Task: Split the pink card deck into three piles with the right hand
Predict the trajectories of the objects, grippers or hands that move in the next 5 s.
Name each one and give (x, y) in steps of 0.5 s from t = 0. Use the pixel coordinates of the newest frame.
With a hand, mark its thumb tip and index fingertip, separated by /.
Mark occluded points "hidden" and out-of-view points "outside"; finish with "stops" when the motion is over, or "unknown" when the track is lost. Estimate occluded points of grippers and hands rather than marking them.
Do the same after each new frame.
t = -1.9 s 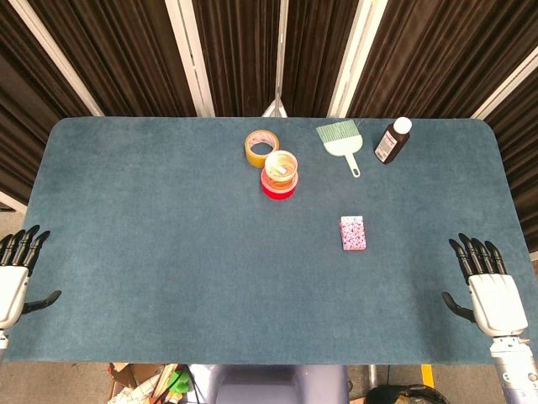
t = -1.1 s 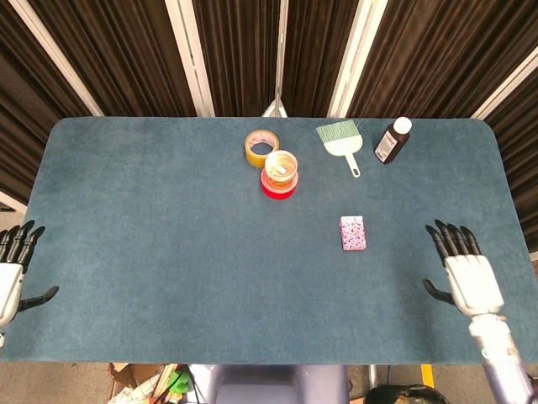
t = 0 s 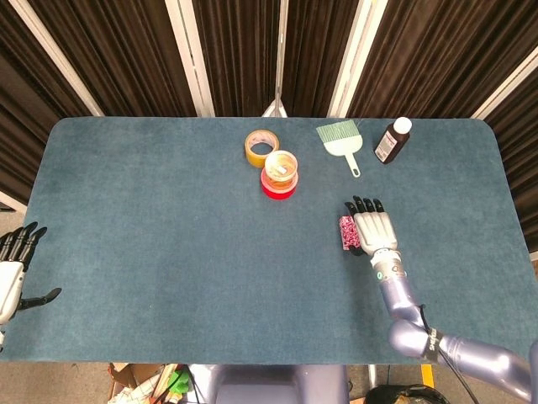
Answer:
pink card pile: (352, 232) (352, 232) (352, 232) (352, 232) (352, 232) (352, 232) (352, 232) (352, 235) (351, 231) (371, 228) (387, 231)
right robot hand: (350, 247)/(346, 203) (349, 250)/(346, 210) (352, 251)/(350, 211) (352, 251)/(350, 208) (353, 252)/(350, 207) (354, 253)/(352, 209) (356, 252)/(353, 210) (354, 253)/(353, 215) (354, 250)/(352, 211) (374, 248)/(373, 208) (389, 250)/(390, 211)

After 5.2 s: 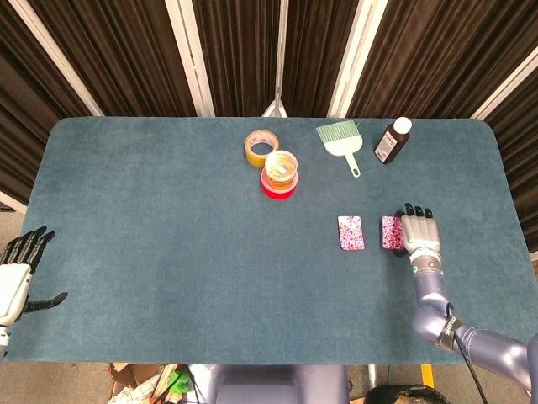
pink card pile: (351, 233) (351, 233) (351, 233) (351, 233) (351, 233) (350, 234) (349, 233) (340, 239) (322, 249) (312, 252) (310, 252)
right robot hand: (395, 251)/(397, 213) (396, 254)/(398, 210) (372, 252)/(372, 207) (357, 251)/(353, 207) (356, 252)/(353, 211) (356, 252)/(354, 213) (356, 251)/(354, 214) (349, 257)/(344, 218) (332, 267)/(325, 228) (324, 272)/(314, 228) (345, 265)/(336, 216)

